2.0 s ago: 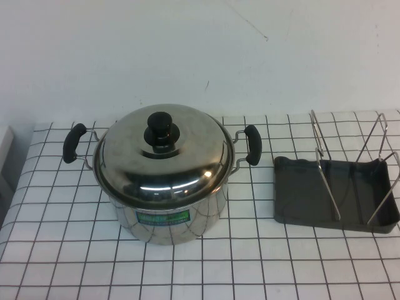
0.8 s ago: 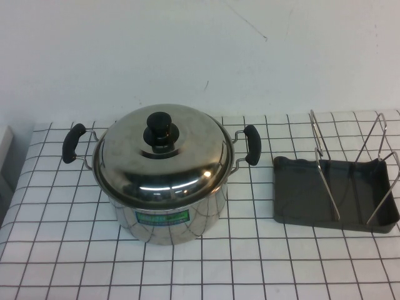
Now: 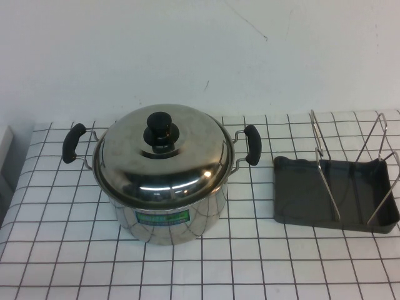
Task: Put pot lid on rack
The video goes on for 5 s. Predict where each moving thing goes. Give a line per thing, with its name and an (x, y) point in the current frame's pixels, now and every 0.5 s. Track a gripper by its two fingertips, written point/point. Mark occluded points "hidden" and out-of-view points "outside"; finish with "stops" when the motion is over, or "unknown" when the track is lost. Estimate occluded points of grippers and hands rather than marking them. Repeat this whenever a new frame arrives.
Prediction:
steel pot lid with black knob: (163, 154) (163, 154) (163, 154) (163, 154) (163, 154) (163, 154) (163, 154) (163, 154) (163, 154) (163, 153) (164, 121)
robot's left gripper: outside outside outside outside (5, 145)/(5, 145) (130, 80)/(130, 80) (147, 97)/(173, 108) (145, 105)/(187, 119) (142, 122)/(176, 135) (149, 125)/(169, 132) (145, 90)/(167, 97)

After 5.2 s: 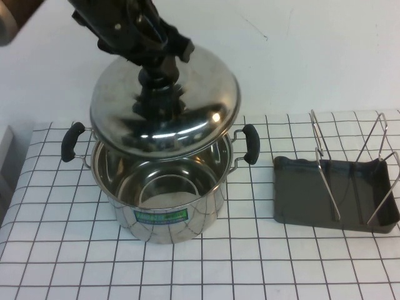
steel pot lid with black knob: (165, 101) (230, 85) (296, 70) (361, 55) hidden hidden hidden hidden hidden (343, 139) (345, 142)
robot's left gripper: (146, 66)/(169, 73) (272, 19)/(296, 14) outside outside outside outside (334, 18)/(362, 17) (250, 59)/(251, 59) (228, 0)/(228, 0) (220, 30)/(220, 31) (209, 7)/(209, 7)
robot's right gripper: outside outside outside outside outside outside outside (347, 85)/(348, 85) (331, 110)/(332, 110) (325, 133)/(326, 133) (319, 133)/(331, 136)

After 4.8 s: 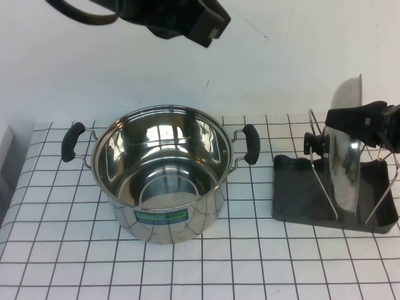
steel pot lid with black knob: (344, 144) (346, 138) (353, 138) (361, 137) (356, 138) (351, 138) (350, 140) (351, 142) stops
robot's left gripper: (219, 26)/(219, 26) outside outside outside outside outside outside outside (61, 17)/(61, 17) (42, 12)/(43, 12) outside
robot's right gripper: (322, 134)/(329, 135) (324, 117)/(337, 119) (346, 97)/(356, 97) (336, 109)/(345, 109) (336, 97)/(345, 97) (327, 113)/(336, 113) (322, 110)/(339, 111) (322, 112)/(346, 109) (342, 111)/(370, 109) (370, 101)/(394, 100) outside

